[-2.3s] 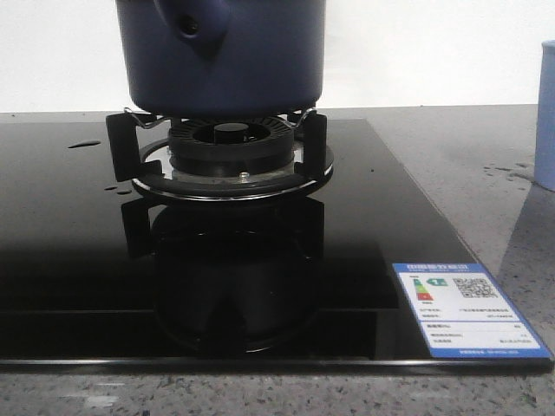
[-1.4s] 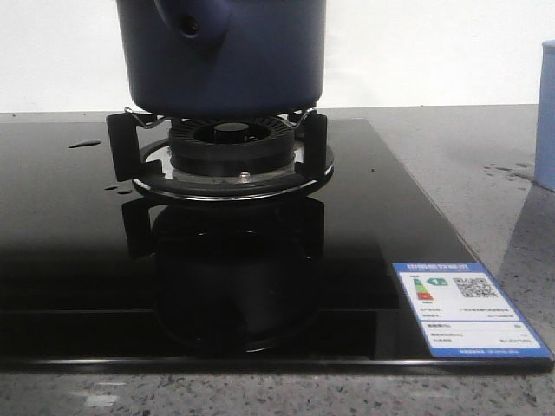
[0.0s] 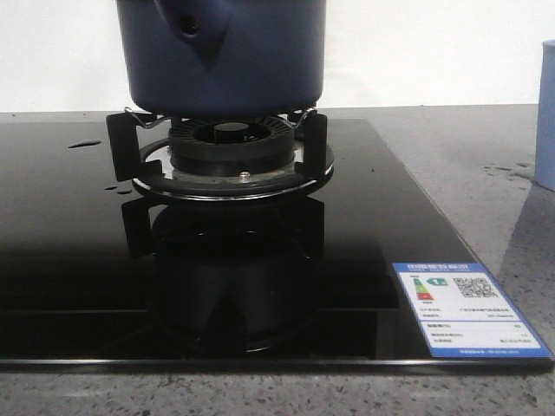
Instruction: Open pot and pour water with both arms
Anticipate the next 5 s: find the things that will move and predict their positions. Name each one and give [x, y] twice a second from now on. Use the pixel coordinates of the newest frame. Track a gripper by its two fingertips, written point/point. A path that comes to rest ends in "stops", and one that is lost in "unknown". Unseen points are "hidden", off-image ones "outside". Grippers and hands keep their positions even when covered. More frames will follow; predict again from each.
right gripper: outside outside outside outside outside outside outside [511, 114]/[553, 108] [516, 117]/[553, 111] [521, 120]/[553, 114] outside

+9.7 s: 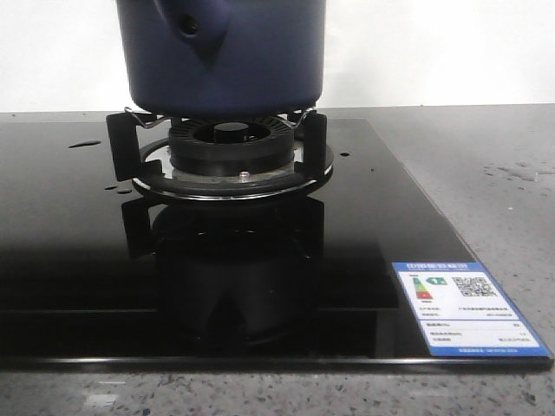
light blue cup: hidden [544, 88] [540, 114] stops
right gripper: outside [532, 106]/[553, 101] [521, 127]/[553, 120] outside outside outside outside outside outside outside outside

